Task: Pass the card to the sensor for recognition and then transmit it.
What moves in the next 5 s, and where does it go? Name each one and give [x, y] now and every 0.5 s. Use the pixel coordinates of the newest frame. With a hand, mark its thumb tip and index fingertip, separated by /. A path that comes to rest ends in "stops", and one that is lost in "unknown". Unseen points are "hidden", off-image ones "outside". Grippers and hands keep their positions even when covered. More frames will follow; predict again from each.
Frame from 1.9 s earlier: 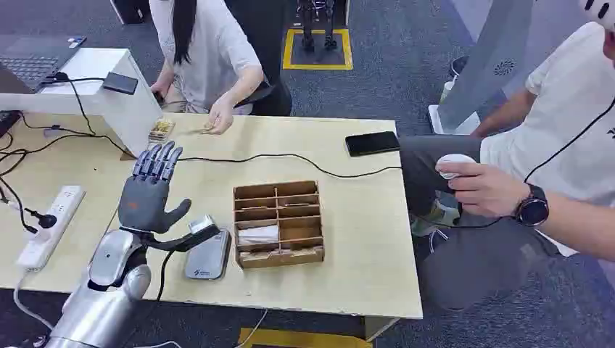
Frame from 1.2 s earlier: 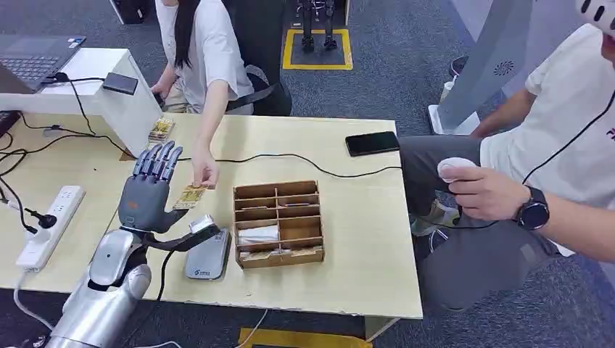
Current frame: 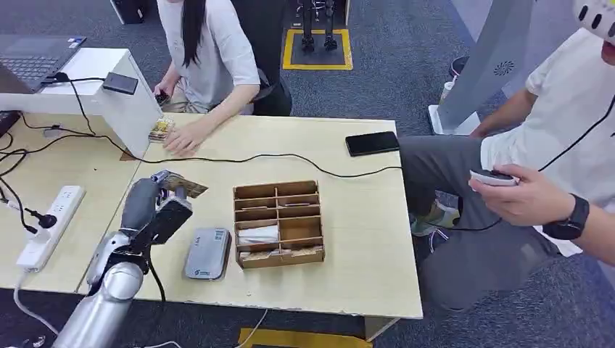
yellow printed card: [187, 186] [184, 209] [186, 236] [195, 236] [195, 240] [195, 241] [194, 242] [195, 243] [195, 242] [185, 232] [161, 199]
white VR controller: [496, 181] [512, 197] [504, 192] [479, 197] [472, 211] [462, 218] [455, 222] [455, 222] [457, 221] [467, 209] [459, 172]
brownish smartphone: [160, 97] [159, 97] [160, 98] [160, 100] [162, 101] [159, 93] [145, 55] [152, 50] [157, 59] [162, 77] [164, 91]
robot hand: [181, 190]/[176, 179] [176, 209]/[168, 199] [180, 237]/[172, 225] [188, 237]/[183, 225] [192, 243]/[186, 230] [194, 246]/[188, 232] [195, 246]/[191, 233] [197, 247]/[194, 234] [193, 245]/[189, 233] [179, 234]/[171, 223] [156, 202]/[142, 192]
woman's right hand (as seen in image): [167, 137]/[165, 146] [157, 120]/[151, 132] [160, 121]/[155, 133] [270, 182]/[240, 188] [277, 188]/[251, 191] [219, 156]/[222, 166] [191, 143]/[200, 158] [188, 147]/[195, 164] [189, 149]/[195, 167] [192, 148]/[197, 163] [196, 137]/[200, 145]
woman's left hand (as seen in image): [167, 95]/[158, 95] [166, 96]/[157, 96] [166, 96]/[158, 97] [167, 98]/[158, 98] [169, 100]/[158, 99] [167, 90]/[156, 93] [161, 52]/[145, 59] [158, 42]/[148, 54] [158, 52]/[149, 63] [156, 70]/[155, 82] [153, 83]/[160, 96]
man's hand with wristwatch: [494, 168]/[469, 183] [512, 186]/[485, 200] [503, 181]/[478, 194] [475, 186]/[455, 198] [467, 199]/[450, 214] [457, 208]/[441, 222] [450, 211]/[435, 225] [450, 211]/[435, 226] [453, 209]/[436, 225] [463, 195]/[444, 211] [458, 161]/[437, 171]

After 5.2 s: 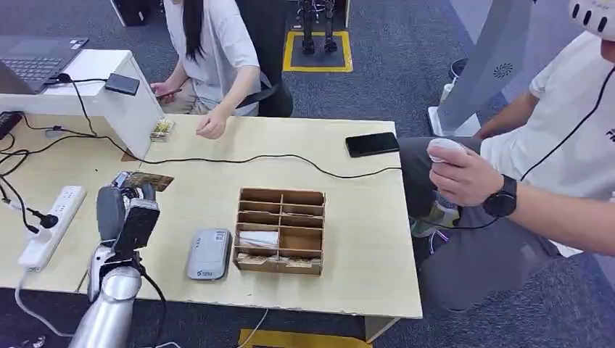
yellow printed card: [150, 181] [151, 146] [158, 139] [162, 128] stops
white VR controller: [450, 153] [419, 143] [426, 148] [513, 132] [552, 123] [535, 143] [525, 151] [512, 153] [501, 155] [492, 157] [487, 159]
robot hand: [147, 186]/[130, 175] [148, 150]/[137, 138] [159, 145]/[149, 132] [188, 184]/[166, 137] [220, 236]/[214, 172] [228, 262]/[245, 209] [228, 284]/[253, 236] [232, 290]/[257, 241] [239, 290]/[264, 242] [247, 291]/[270, 241] [250, 288]/[271, 237]
woman's right hand (as seen in image): [198, 131]/[201, 135] [179, 111]/[180, 124] [173, 136]/[172, 143] [168, 120]/[169, 127] [163, 118]/[163, 129] stops
man's hand with wristwatch: [451, 144]/[429, 151] [425, 134]/[398, 142] [429, 137]/[403, 148] [514, 124]/[488, 126] [554, 119]/[531, 118] [537, 138]/[515, 137] [527, 145]/[505, 144] [514, 147]/[492, 147] [502, 149]/[481, 149] [494, 151]/[472, 153] [489, 155]/[467, 157]

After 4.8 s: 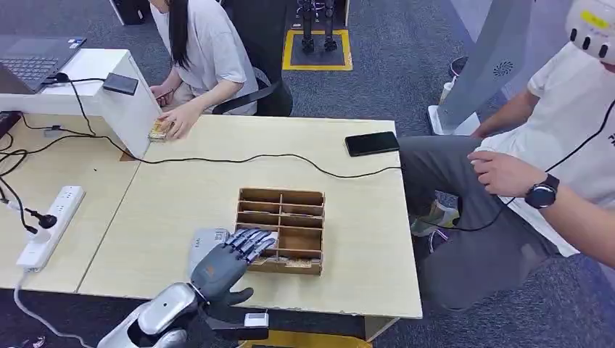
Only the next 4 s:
yellow printed card: [254, 260] [254, 260] [252, 259] [237, 240] [213, 210] [188, 179] [161, 143] [144, 102] [159, 108]
white VR controller: [488, 159] [484, 161] [492, 161] [499, 152] [506, 139] [513, 126] [456, 128] [436, 143] [447, 156]
robot hand: [252, 291]/[274, 240] [248, 283]/[266, 233] [247, 268]/[257, 247] [232, 243]/[237, 233] [207, 212]/[210, 201] [182, 180]/[182, 168] [153, 144]/[150, 131] [140, 103]/[134, 88] [157, 112]/[150, 98]
woman's right hand (as seen in image): [159, 117]/[160, 130] [159, 118]/[159, 131] [159, 118]/[158, 130] [159, 116]/[158, 128] [160, 113]/[159, 126] [160, 110]/[160, 123] [166, 105]/[166, 116] [161, 104]/[168, 113] [171, 110]/[169, 120]
man's hand with wristwatch: [490, 154]/[468, 156] [486, 157]/[465, 160] [494, 157]/[473, 160] [502, 149]/[480, 153] [510, 135]/[486, 140] [518, 121]/[493, 127] [462, 122]/[437, 131] [442, 136]/[417, 144] [451, 148]/[425, 153]

